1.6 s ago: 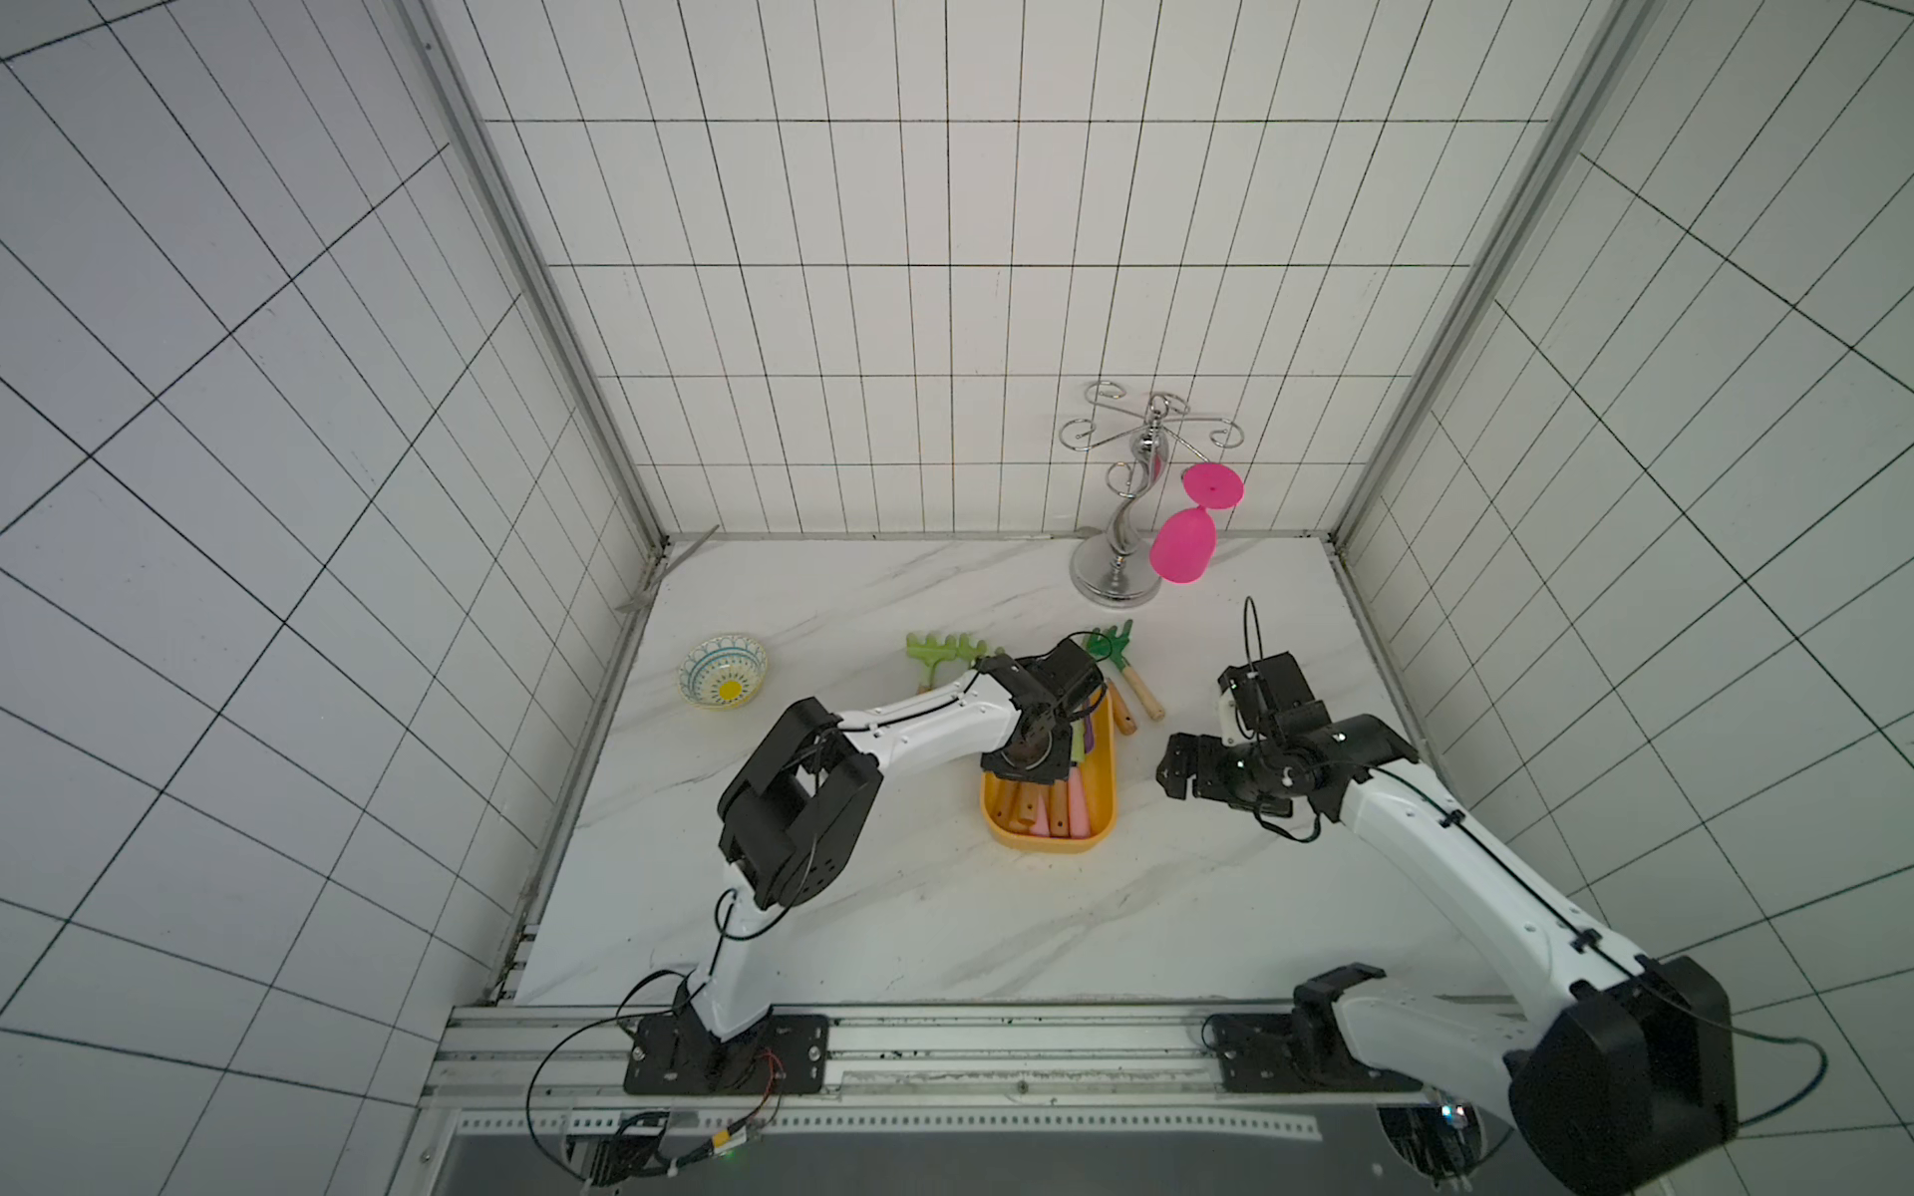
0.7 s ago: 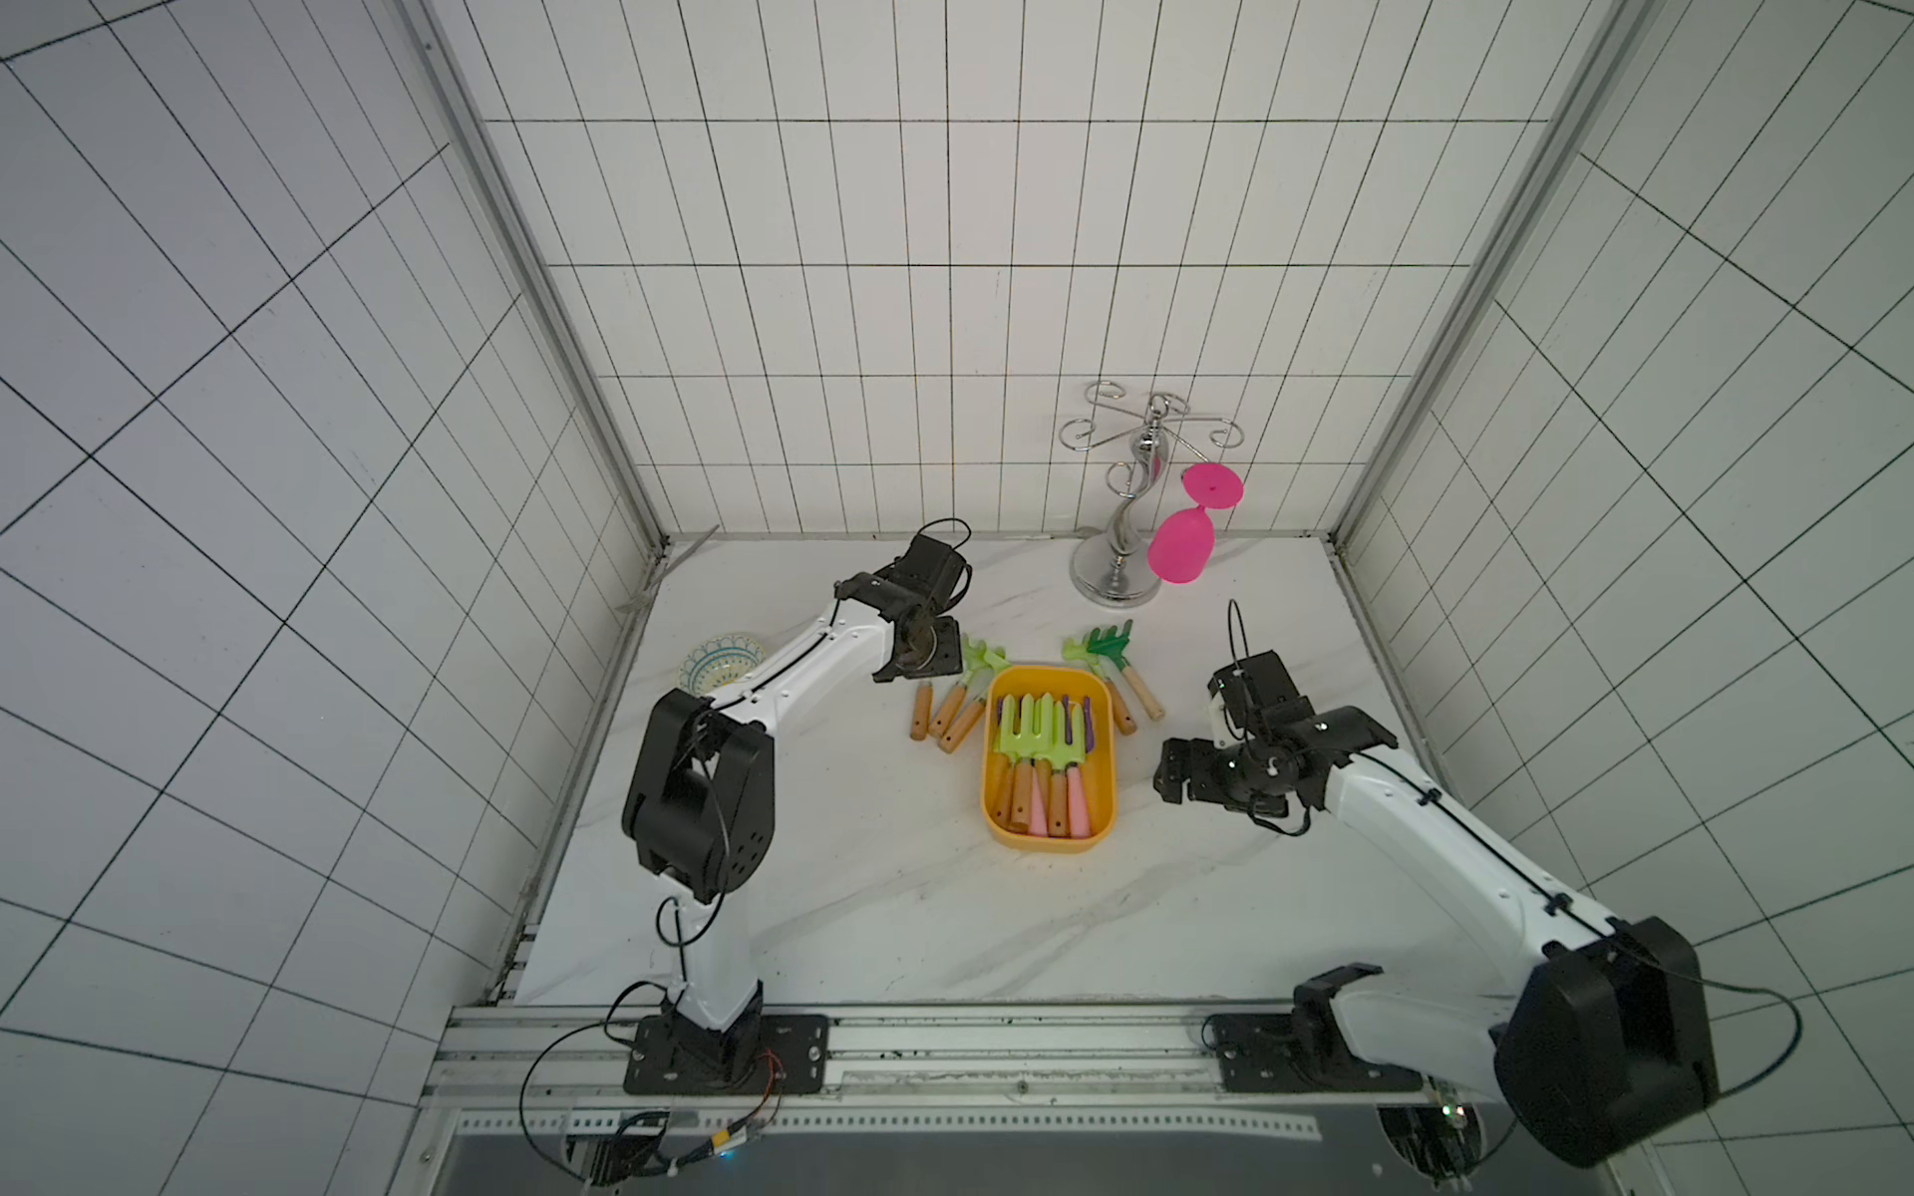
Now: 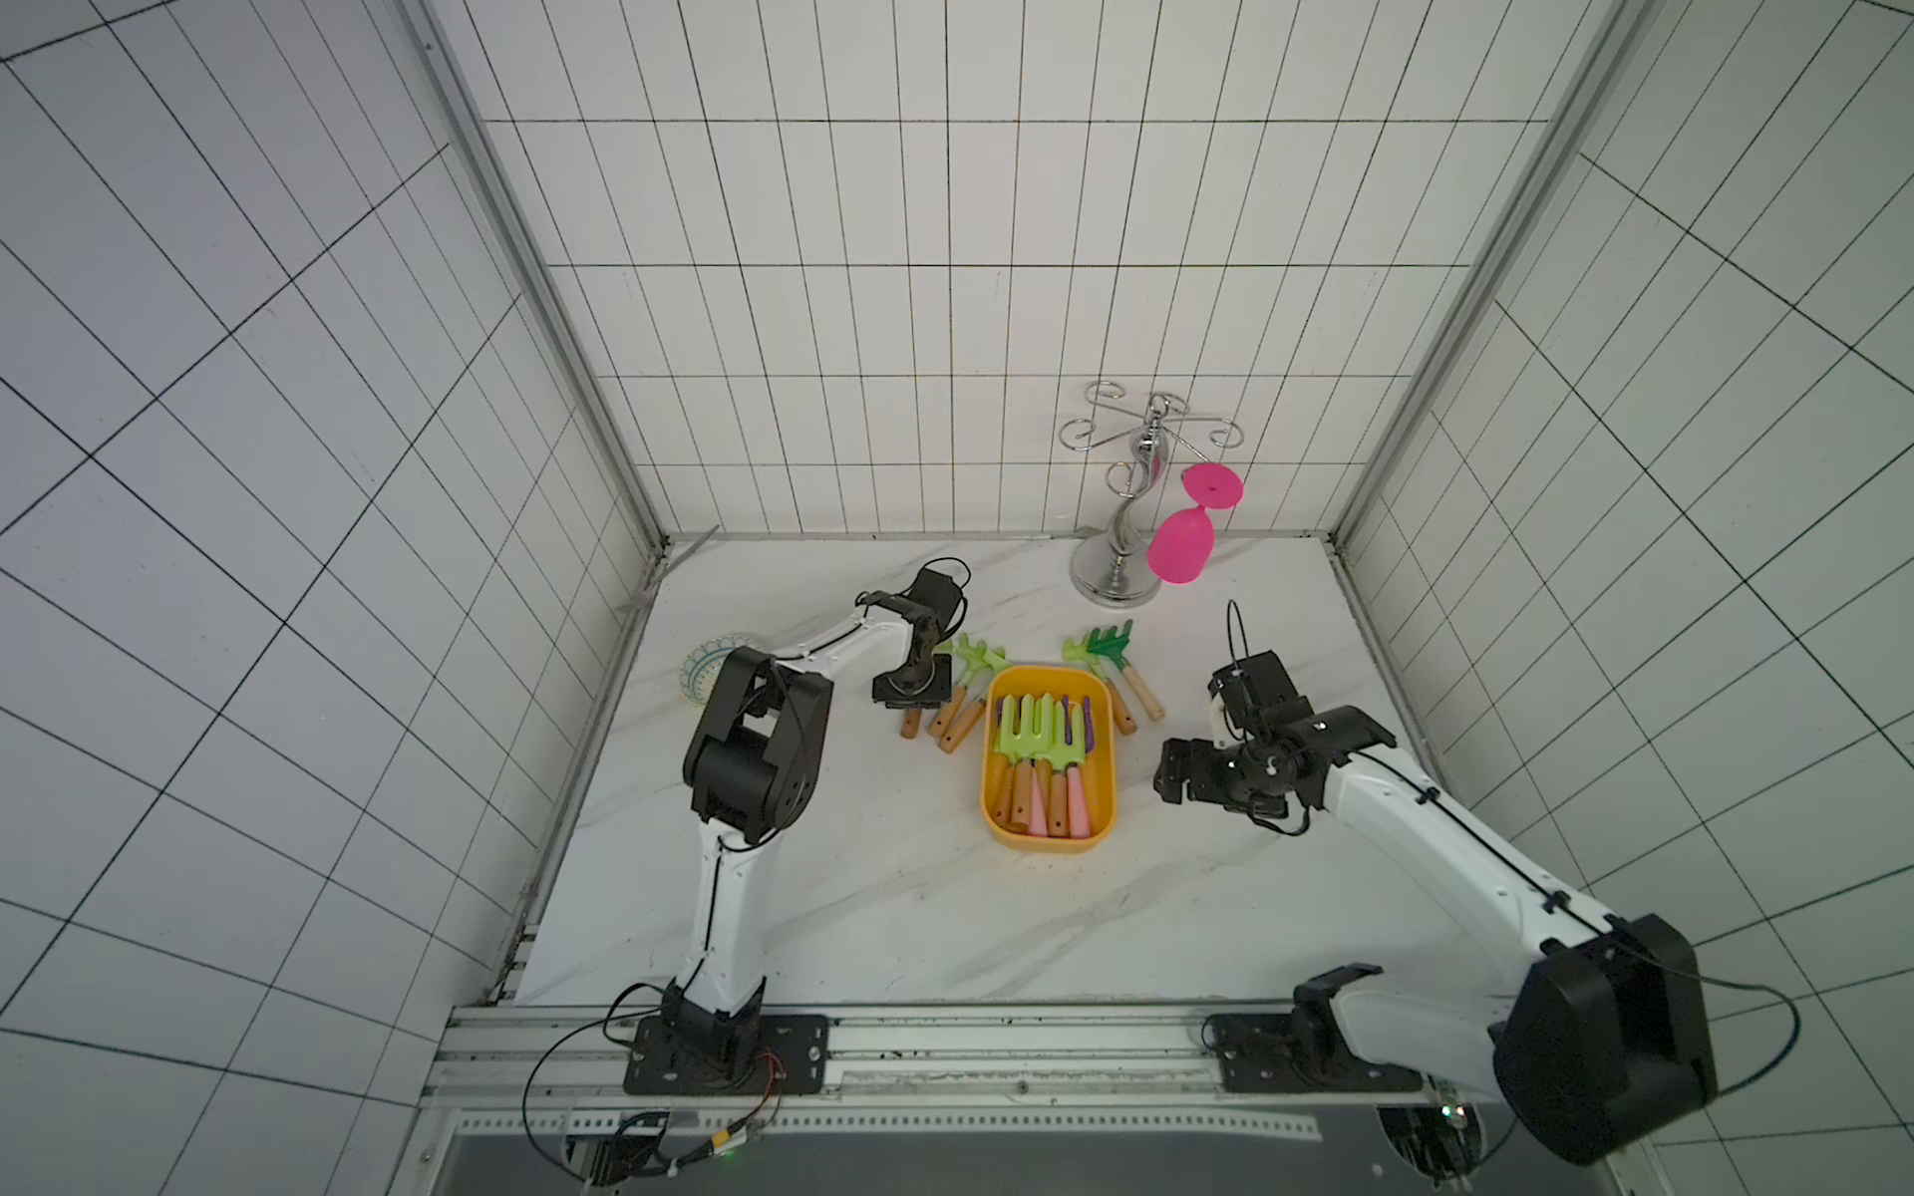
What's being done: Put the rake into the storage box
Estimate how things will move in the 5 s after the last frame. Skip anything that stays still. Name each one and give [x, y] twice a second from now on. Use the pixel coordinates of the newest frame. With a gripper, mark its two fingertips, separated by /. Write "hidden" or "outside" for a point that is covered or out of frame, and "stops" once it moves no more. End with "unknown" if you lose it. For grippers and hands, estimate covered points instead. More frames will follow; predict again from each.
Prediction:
light green rake with wooden handle: [918, 685] [937, 678] [978, 692] [1017, 727] [1033, 748] stops
light green rake with wooden handle: [957, 685] [957, 685] [957, 685] [957, 685] [957, 685] [957, 685] [957, 685] [957, 685] [957, 682] [981, 676] [1011, 671]
robot's left gripper: [908, 702]/[928, 702] [907, 692]/[921, 692] [974, 689]/[991, 689] [1025, 750]/[1042, 750] [1028, 765]/[1043, 766] [1001, 751]/[1043, 753] [911, 658]/[942, 659] [938, 697]/[961, 703] [940, 700]/[954, 703] [923, 685]/[938, 687] [1003, 715]/[1019, 719]
robot's right gripper: [1156, 784]/[1227, 796] [1158, 784]/[1228, 796] [1159, 782]/[1230, 793] [1155, 776]/[1223, 789] [1153, 782]/[1221, 795] [1151, 784]/[1219, 797] [1152, 788]/[1219, 801] [1151, 788]/[1220, 802] [1143, 774]/[1211, 788] [1134, 737]/[1195, 753] [1079, 669]/[1113, 688]

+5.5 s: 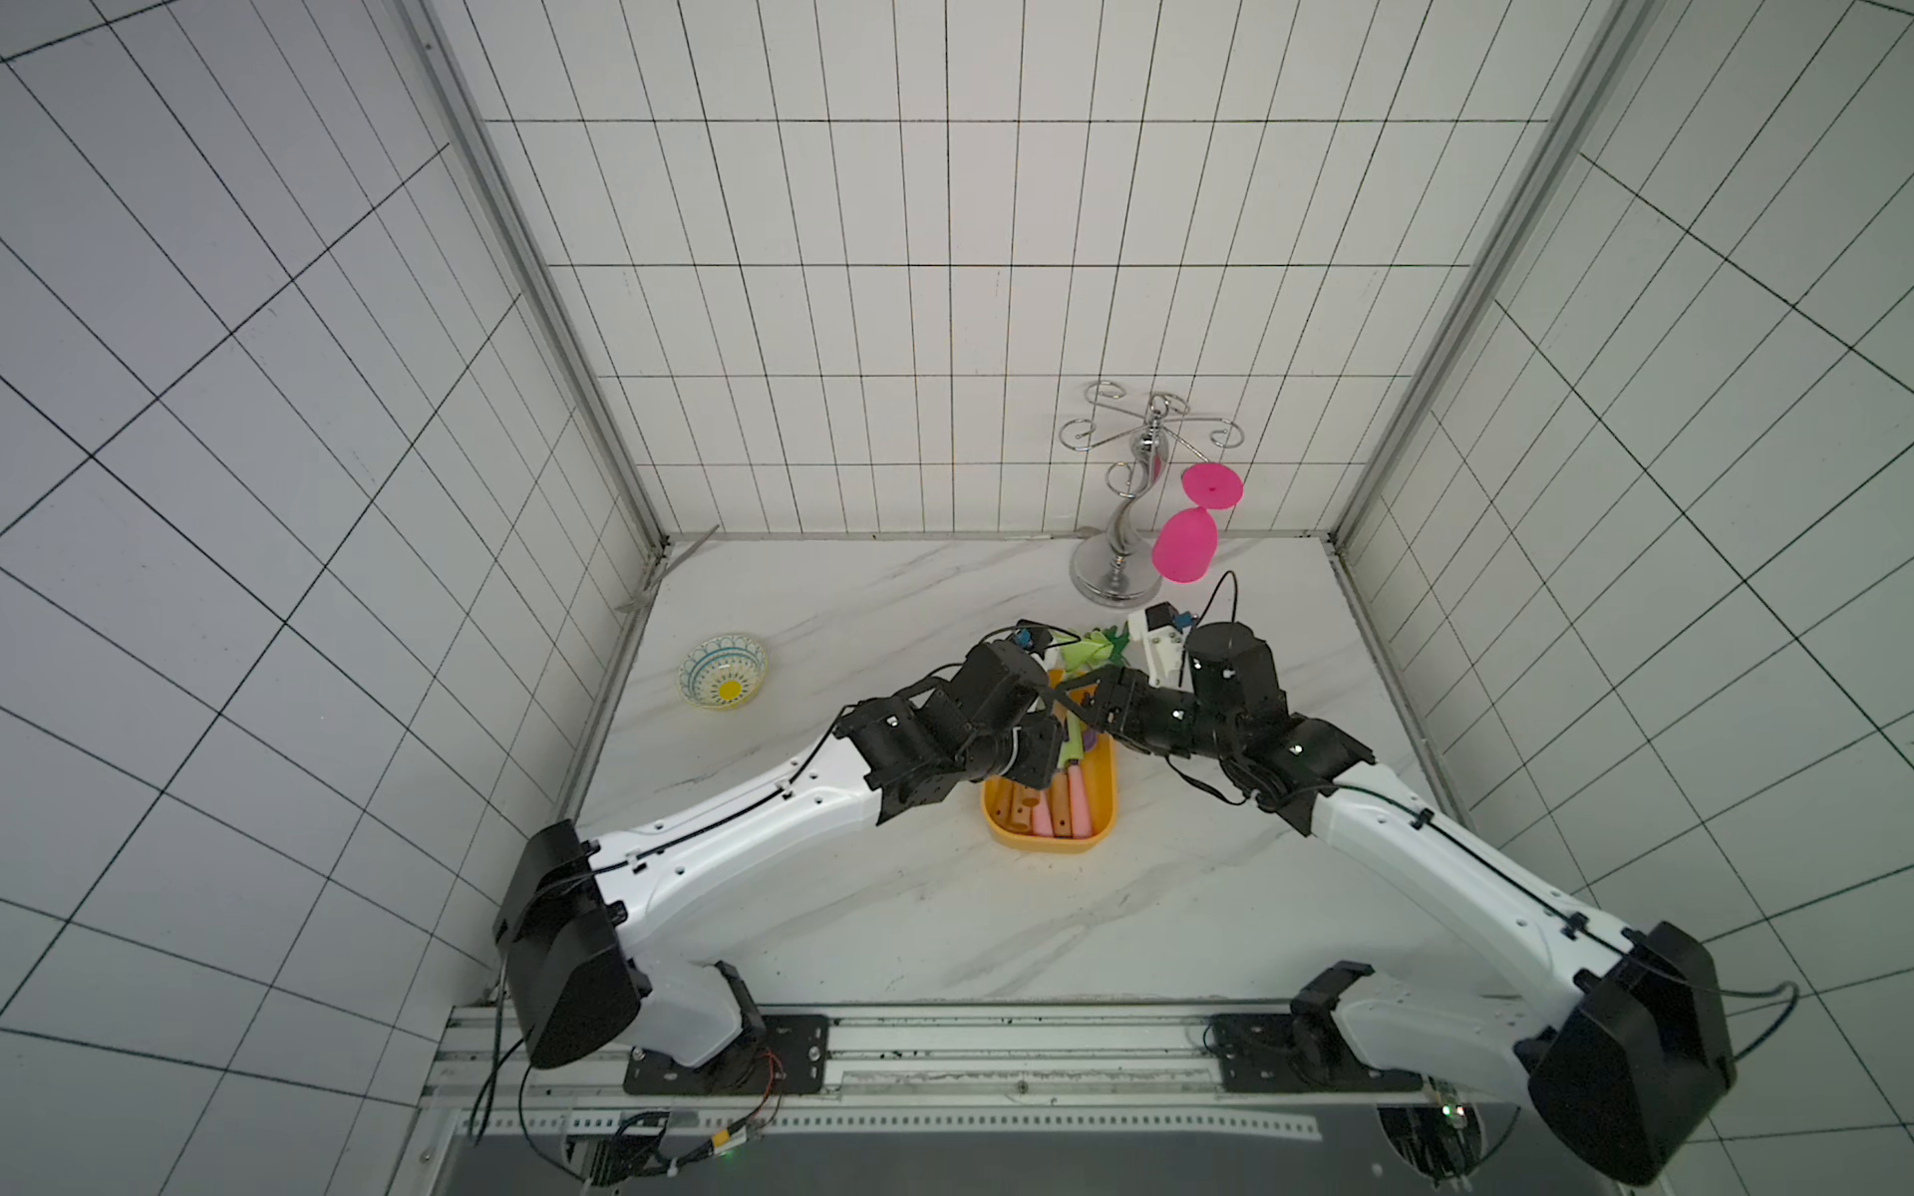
light green rake with wooden handle: [1056, 685] [1068, 694] [1073, 699] [1086, 765] [1071, 756] stops
light green rake with wooden handle: hidden hidden hidden [975, 700] [975, 700] [975, 700] [974, 700] [963, 698] [953, 690] [1010, 669] [1047, 685]
robot's left gripper: [1044, 732]/[1059, 737] [1048, 736]/[1064, 742] [1021, 731]/[1077, 751] [866, 683]/[937, 682] [887, 719]/[950, 726] [889, 721]/[951, 732] [923, 708]/[975, 722] [946, 717]/[970, 723] [933, 722]/[949, 723] [1006, 703]/[1018, 702] [1043, 730]/[1050, 728]
robot's right gripper: [1054, 691]/[1079, 706] [1047, 706]/[1062, 714] [1057, 707]/[1065, 711] [1076, 767]/[1087, 771] [1058, 756]/[1068, 759] [1053, 747]/[1087, 753] [1099, 739]/[1142, 739] [1118, 750]/[1164, 750] [1118, 750]/[1164, 750] [1073, 722]/[1108, 719] [1056, 702]/[1068, 690]

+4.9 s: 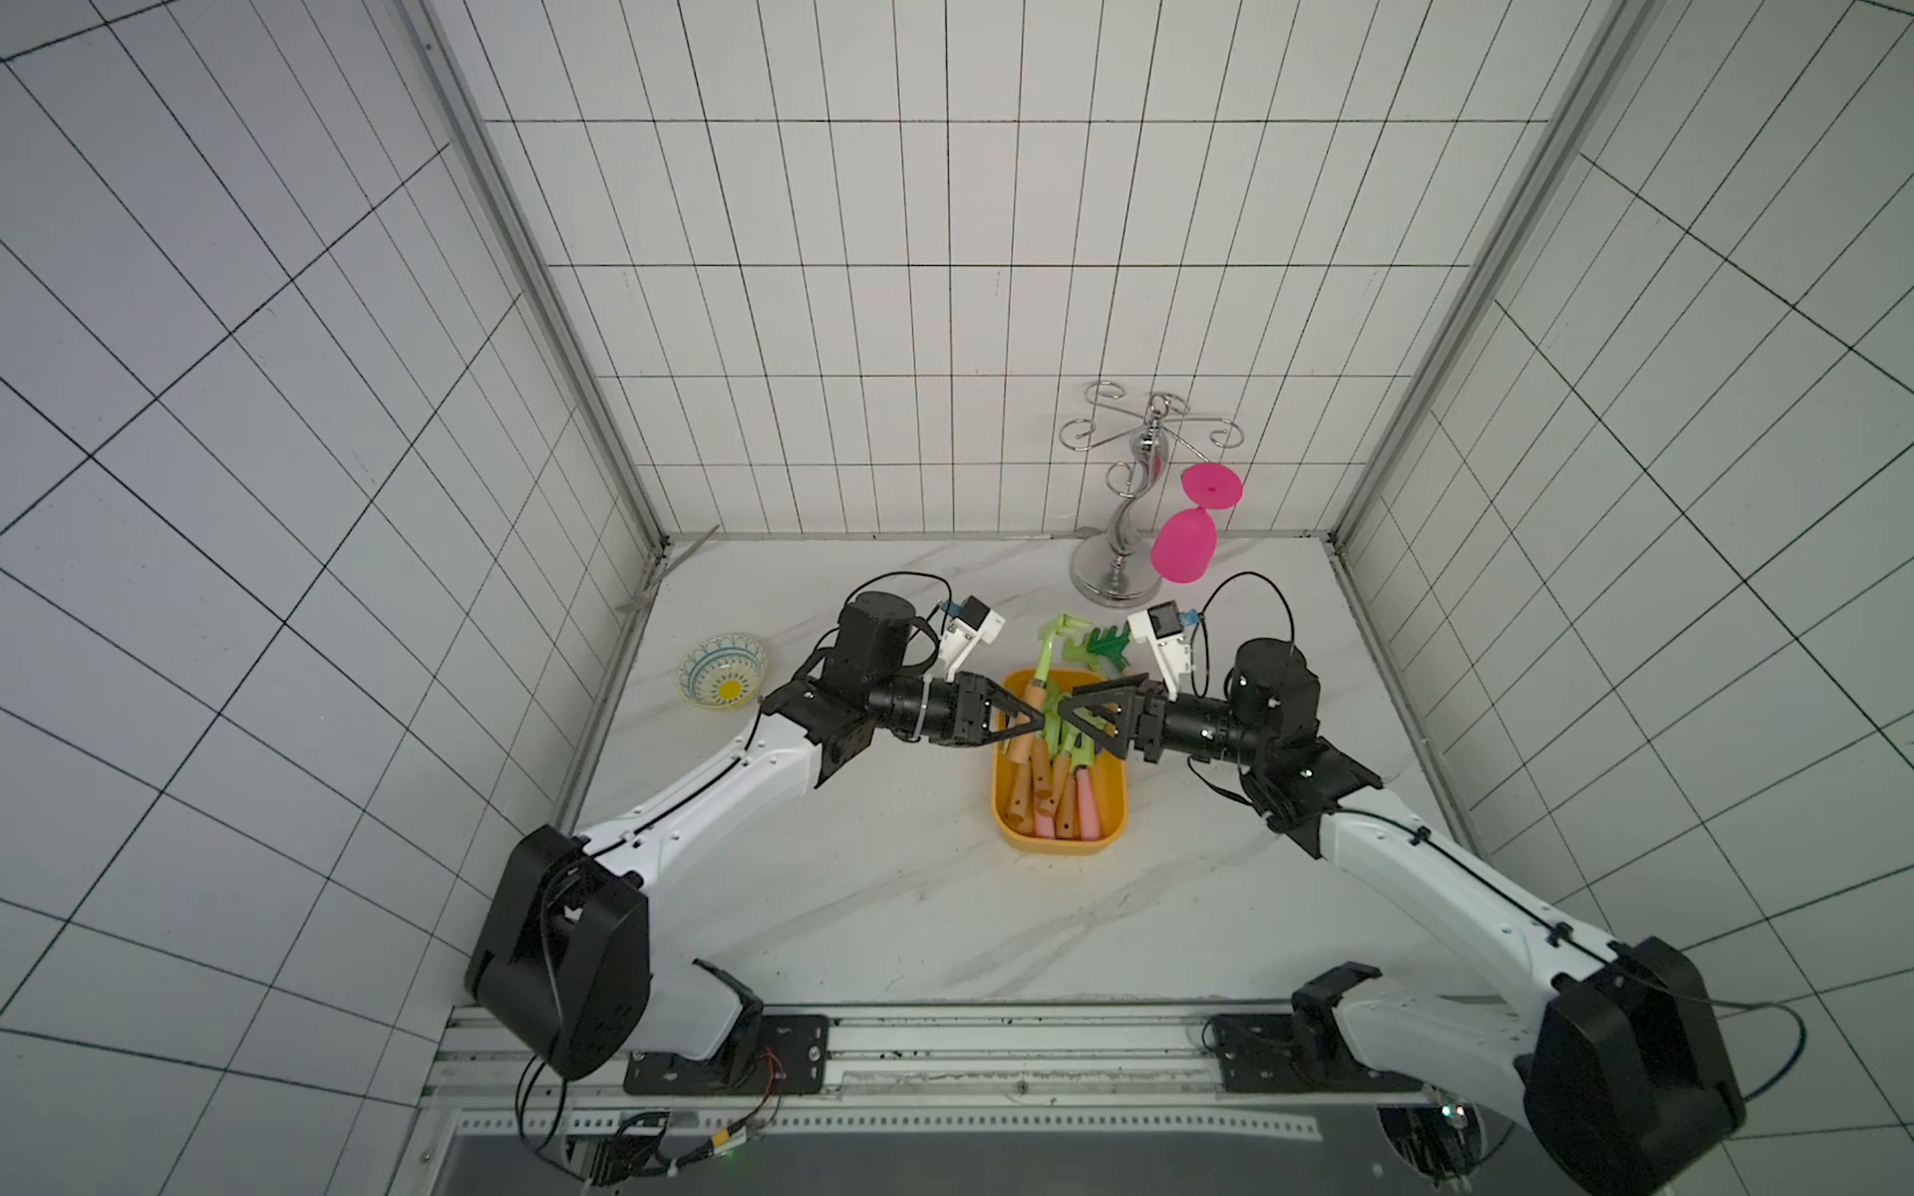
yellow storage box: [1059, 759] [1059, 759] [1059, 759] [1059, 759] [1059, 759] [1059, 759] [1059, 759] [1059, 759] [1054, 758] [1028, 756] [987, 753]
light green fork with wooden handle: [1023, 768] [1023, 768] [1023, 768] [1023, 768] [1023, 768] [1023, 768] [1023, 768] [1025, 768] [1030, 768] [1004, 768] [963, 768]
light green rake with wooden handle: [1035, 750] [1035, 750] [1035, 750] [1035, 750] [1035, 750] [1035, 750] [1034, 750] [1033, 750] [1034, 749] [1010, 748] [969, 750]
light green rake with wooden handle: [1062, 756] [1062, 756] [1062, 756] [1062, 756] [1062, 756] [1062, 756] [1061, 756] [1056, 756] [1053, 756] [1031, 755] [990, 750]
light green rake with wooden handle: [1044, 682] [1062, 697] [1062, 702] [1128, 721] [1110, 756] [1096, 761] [1088, 768] [1088, 768] [1085, 767] [1060, 762] [1017, 753]
robot's left gripper: [1036, 723]/[1043, 722] [1059, 734]/[1065, 734] [1053, 736]/[1073, 739] [959, 719]/[1014, 725] [890, 728]/[953, 730] [877, 727]/[938, 724] [889, 735]/[948, 731] [924, 741]/[981, 742] [972, 730]/[1019, 732] [960, 734]/[975, 733] [901, 743]/[932, 740]
robot's right gripper: [1058, 706]/[1073, 693] [1047, 697]/[1051, 690] [1048, 703]/[1050, 700] [1113, 720]/[1126, 722] [1097, 748]/[1114, 748] [1086, 763]/[1102, 761] [1071, 780]/[1104, 776] [1067, 740]/[1123, 733] [1123, 706]/[1177, 714] [1127, 698]/[1177, 707] [1121, 683]/[1168, 687]

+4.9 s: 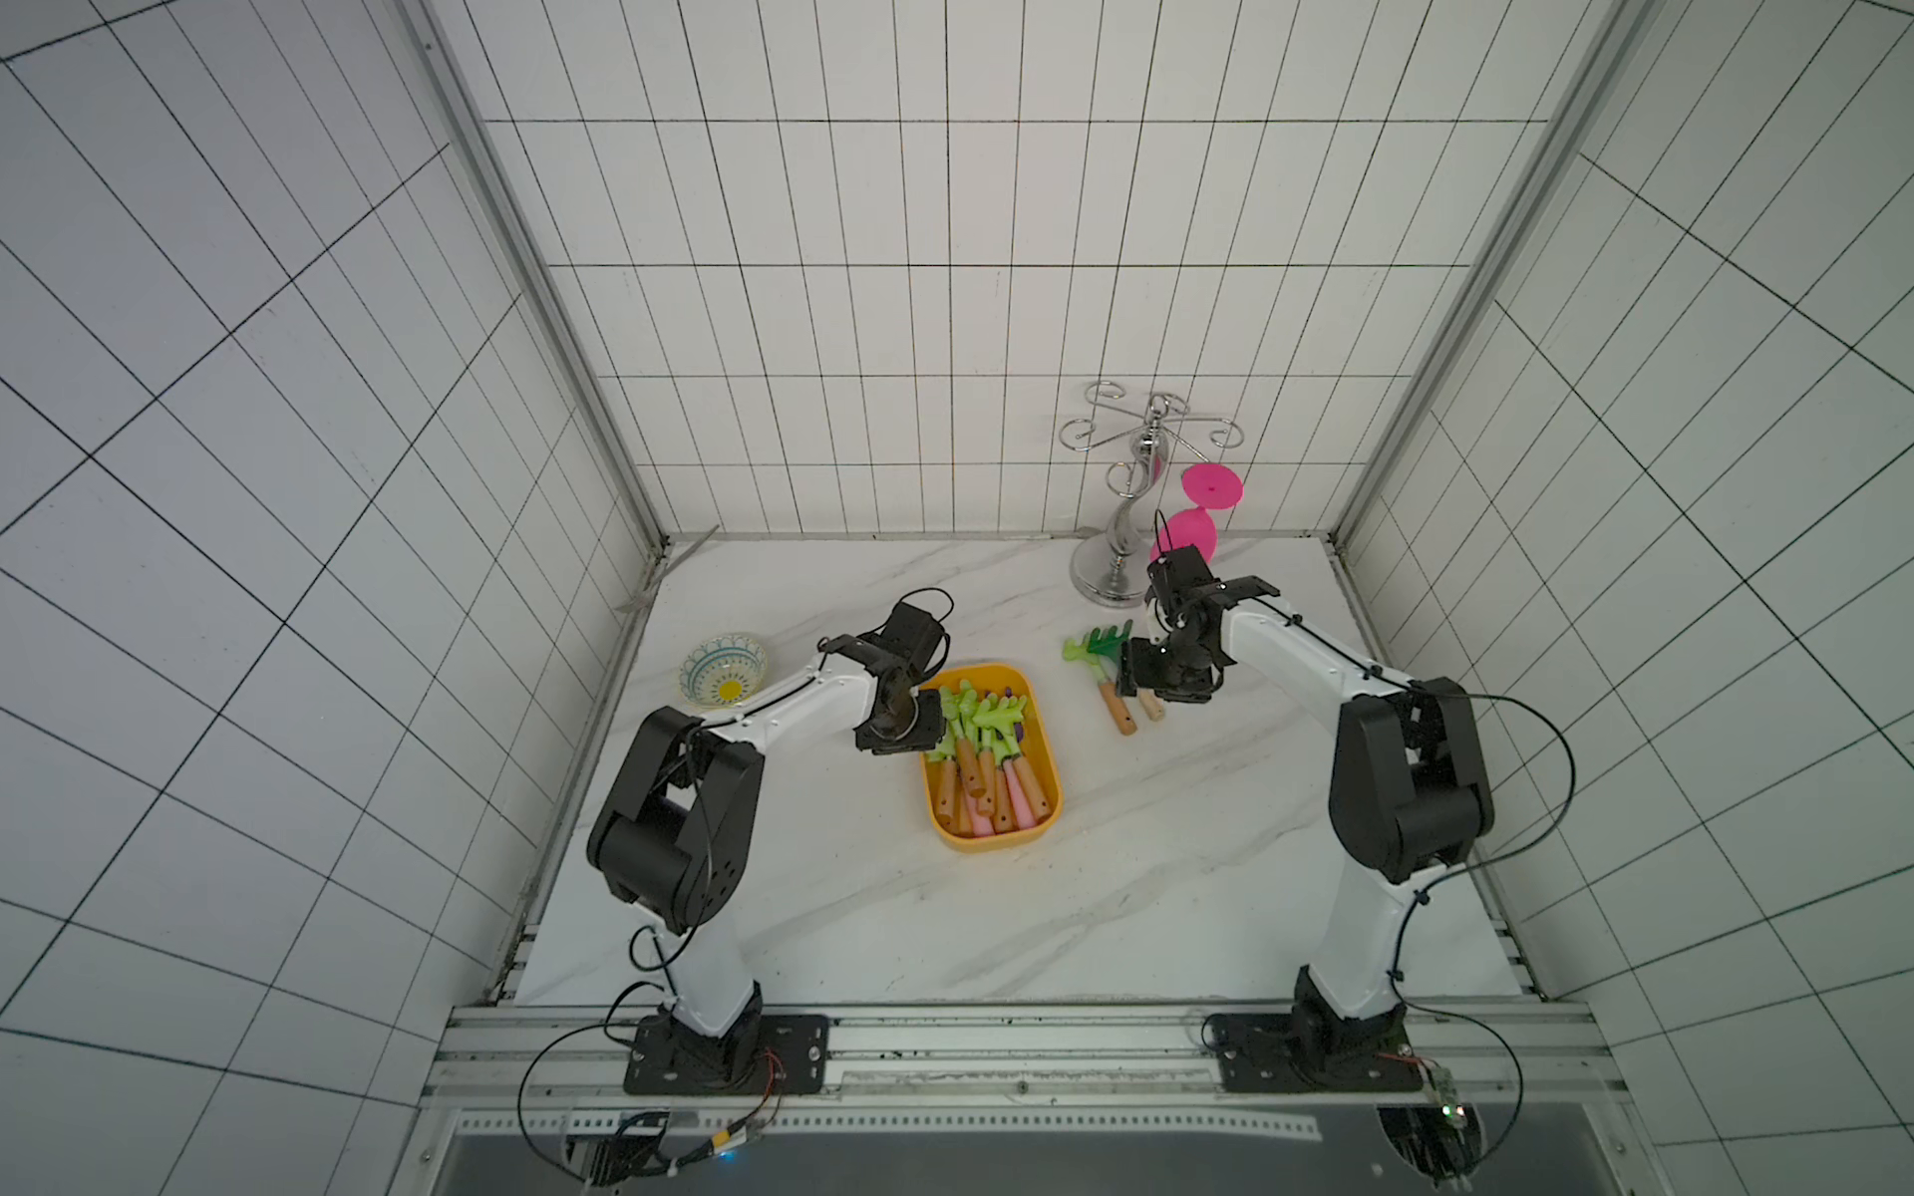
light green rake with wooden handle: [1101, 685] [1101, 685] [1101, 685] [1101, 685] [1092, 684] [1068, 676] [1056, 664] [1034, 672] [1019, 681] [1008, 694] [997, 706]
robot's left gripper: [904, 744]/[929, 741] [890, 710]/[939, 707] [881, 700]/[932, 698] [877, 710]/[928, 708] [874, 715]/[925, 713] [877, 716]/[928, 713] [922, 695]/[971, 688] [984, 655]/[1028, 649] [992, 668]/[1030, 662] [990, 671]/[1018, 666] [1002, 674]/[1010, 672]
robot's right gripper: [1119, 690]/[1166, 696] [1131, 676]/[1170, 676] [1105, 687]/[1139, 682] [1096, 697]/[1120, 692] [1098, 704]/[1113, 701] [1058, 698]/[1072, 698] [1049, 687]/[1062, 688] [1021, 703]/[1036, 699] [1010, 707]/[1025, 703] [997, 709]/[1011, 705] [986, 718]/[1015, 709]

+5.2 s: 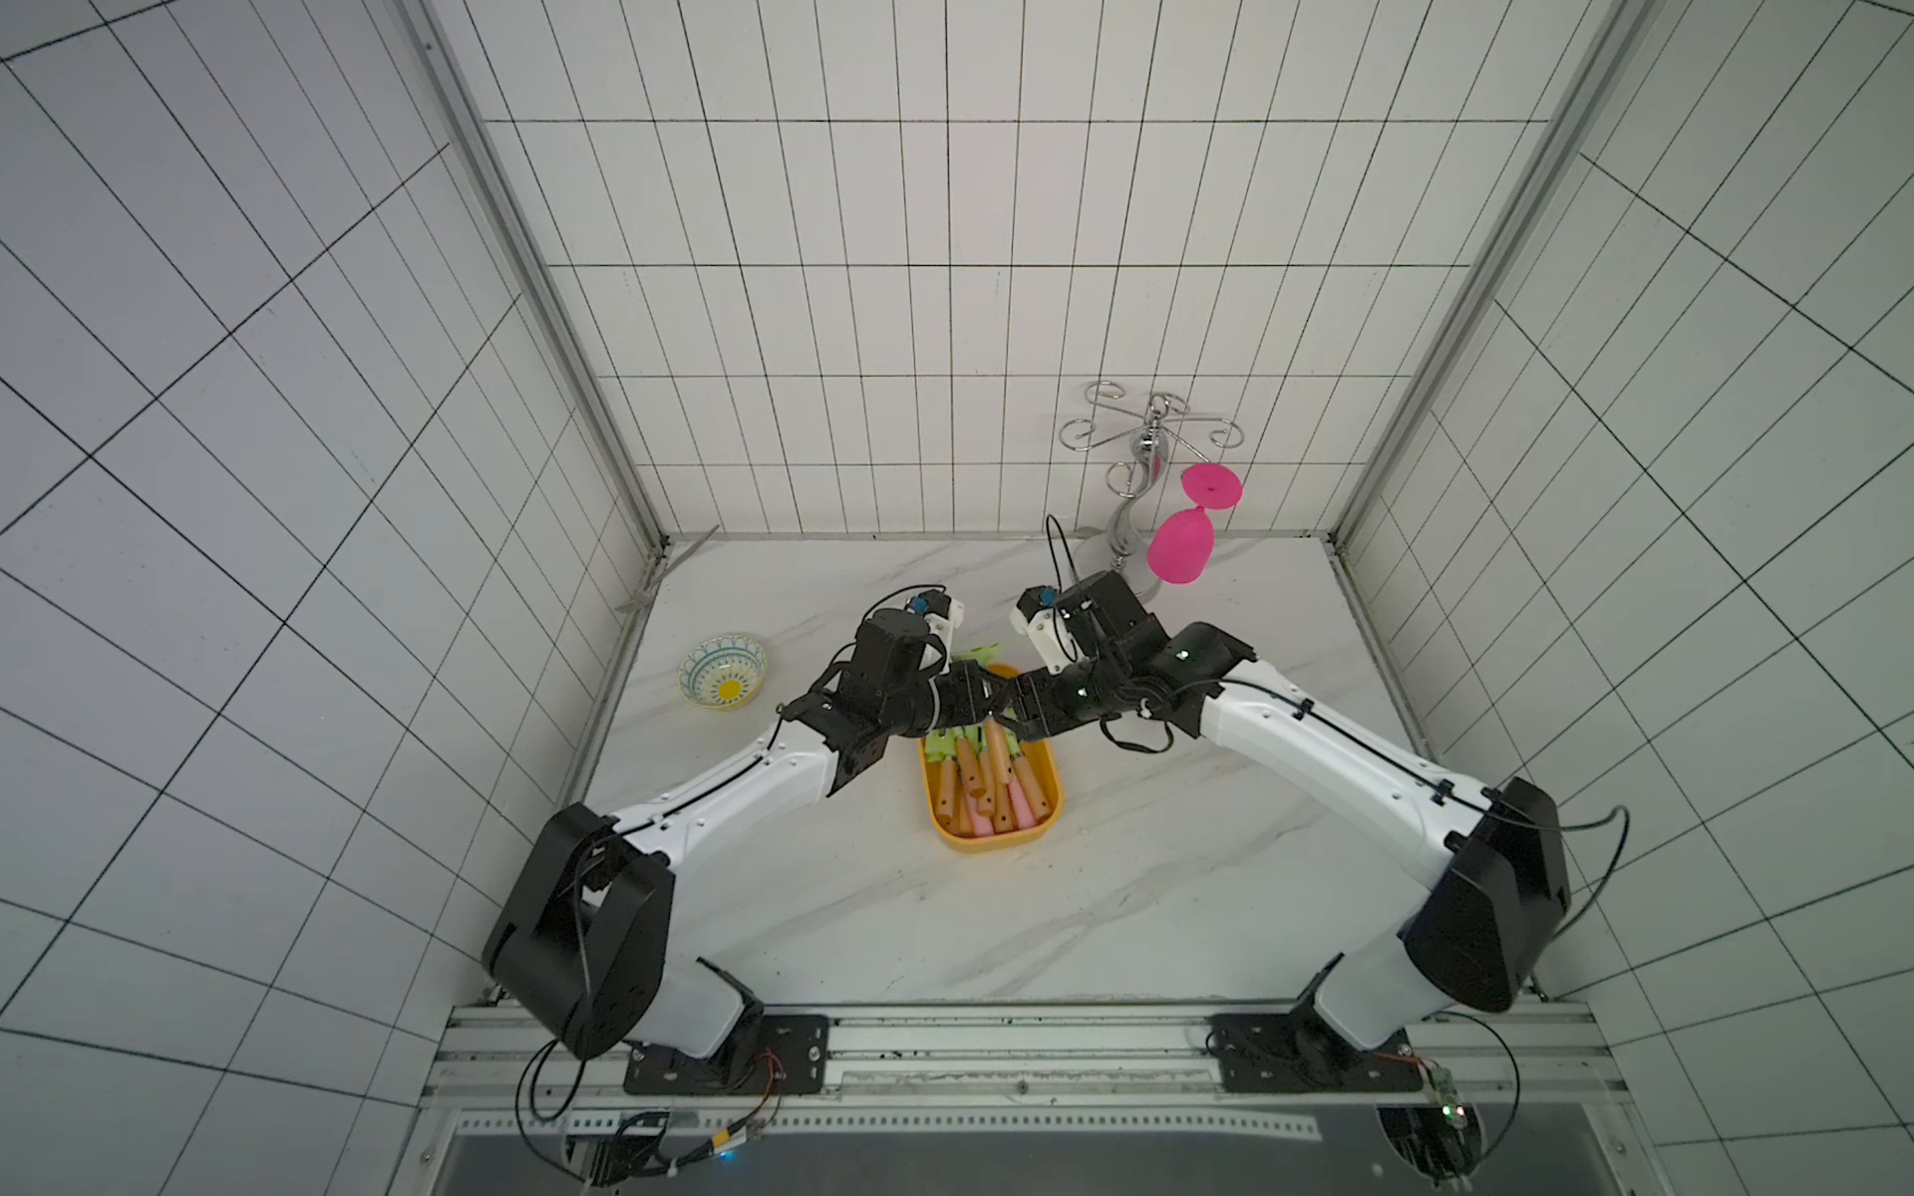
light green rake with wooden handle: [993, 712] [993, 754] stops
robot's left gripper: [999, 686]/[1007, 685] [992, 738]/[999, 736] [972, 737]/[1006, 727] [914, 703]/[960, 693] [883, 732]/[932, 724] [880, 736]/[929, 728] [876, 748]/[926, 741] [901, 753]/[942, 749] [914, 730]/[952, 730] [899, 702]/[946, 699] [918, 700]/[965, 690]
robot's right gripper: [994, 716]/[1035, 703] [1060, 729]/[1108, 716] [1060, 738]/[1107, 724] [1025, 762]/[1054, 750] [999, 758]/[1018, 747] [989, 747]/[998, 740] [995, 738]/[1029, 712] [1105, 687]/[1145, 678] [1129, 693]/[1167, 688] [1134, 709]/[1154, 707] [1138, 718]/[1153, 716]

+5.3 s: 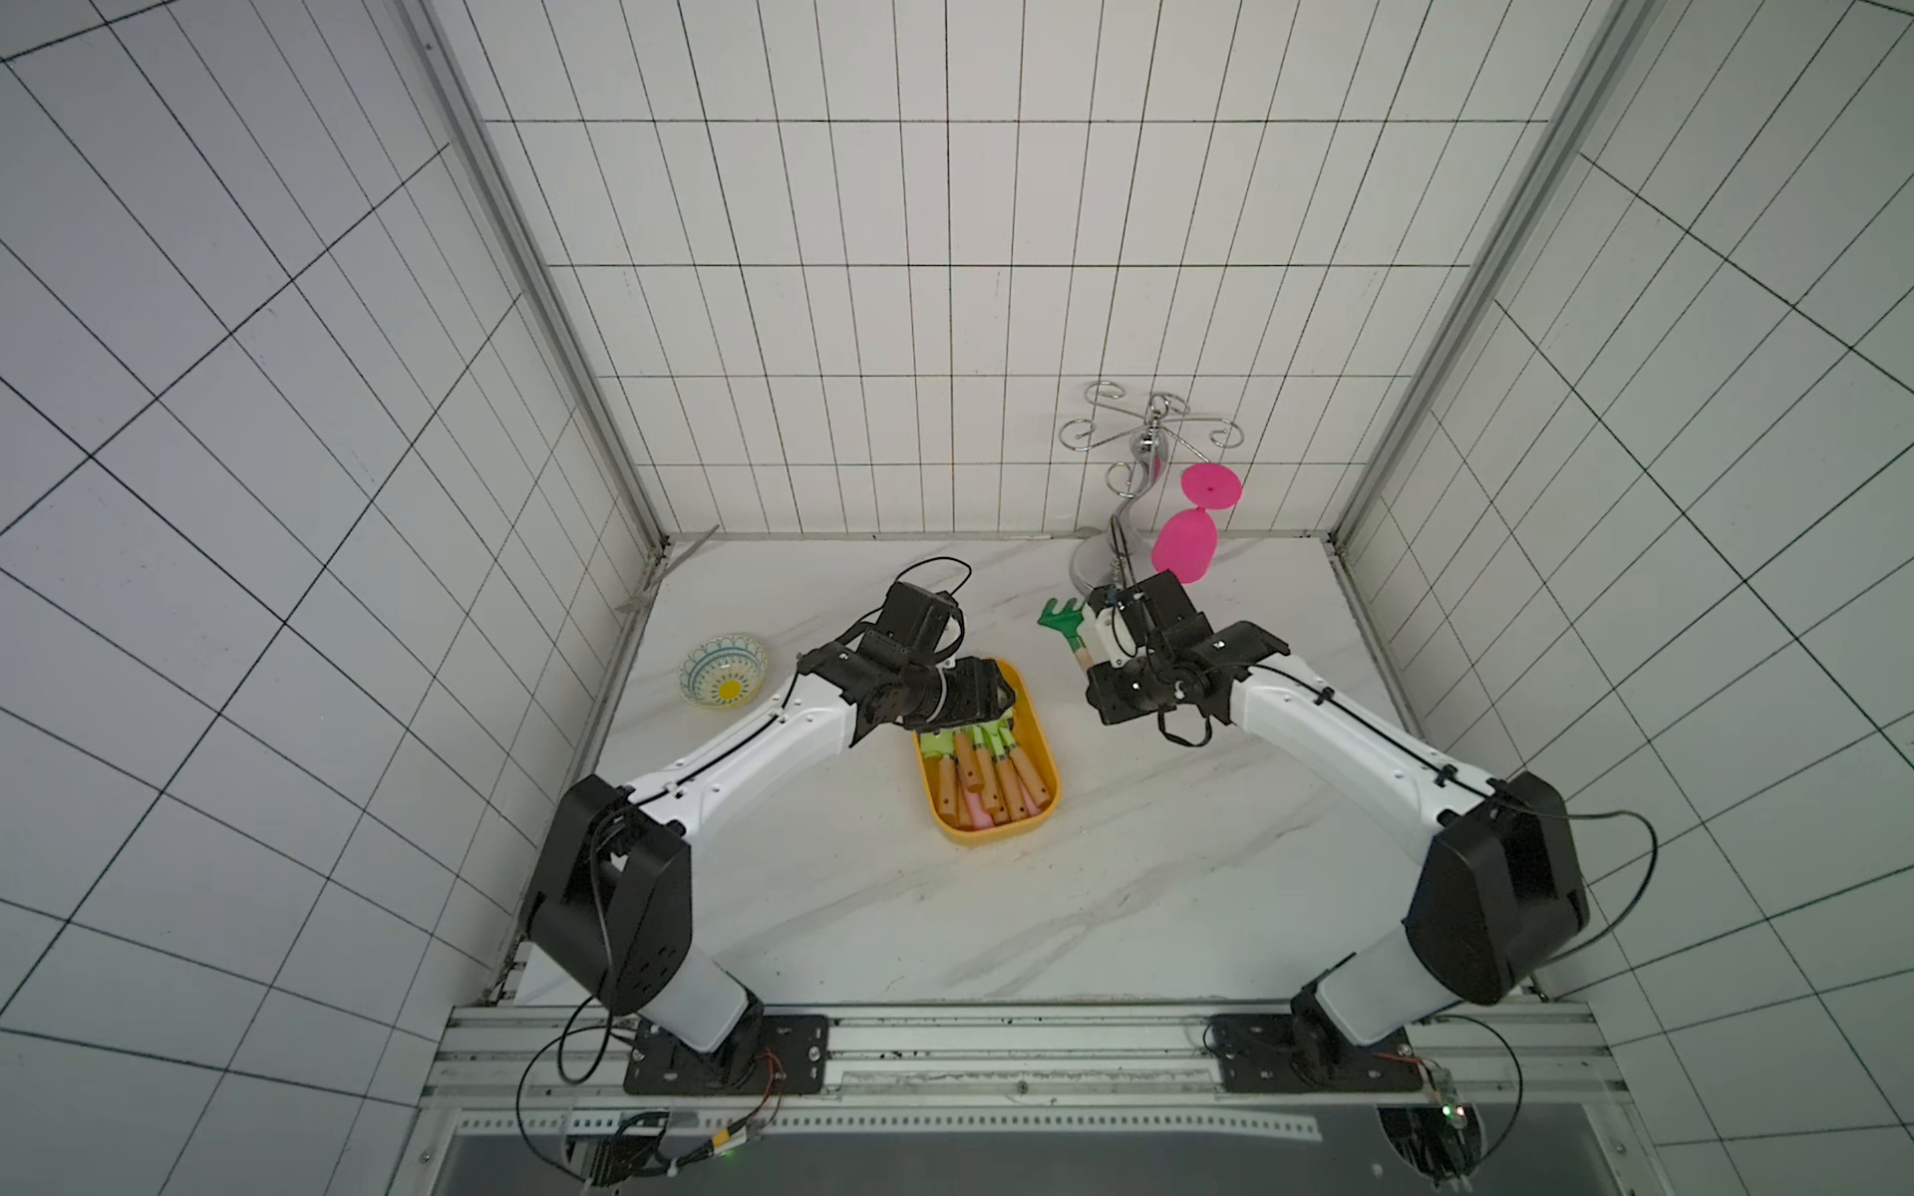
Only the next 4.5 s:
dark green rake with wooden handle: [1080, 652] [1032, 694] [1011, 697] [990, 721] [965, 756] stops
robot's left gripper: [968, 707]/[1012, 698] [998, 696]/[1040, 687] [1009, 704]/[1029, 699] [1002, 733]/[1012, 730] [967, 751]/[977, 748] [944, 755]/[979, 740] [911, 753]/[955, 738] [772, 722]/[820, 689] [778, 776]/[820, 740] [780, 780]/[823, 744]
robot's right gripper: [1090, 698]/[1104, 694] [1039, 745]/[1052, 739] [1018, 749]/[1032, 743] [997, 766]/[1028, 750] [1007, 762]/[1049, 739] [1026, 756]/[1070, 733] [1019, 751]/[1060, 728] [979, 735]/[1007, 718] [958, 740]/[980, 727] [934, 764]/[954, 750]

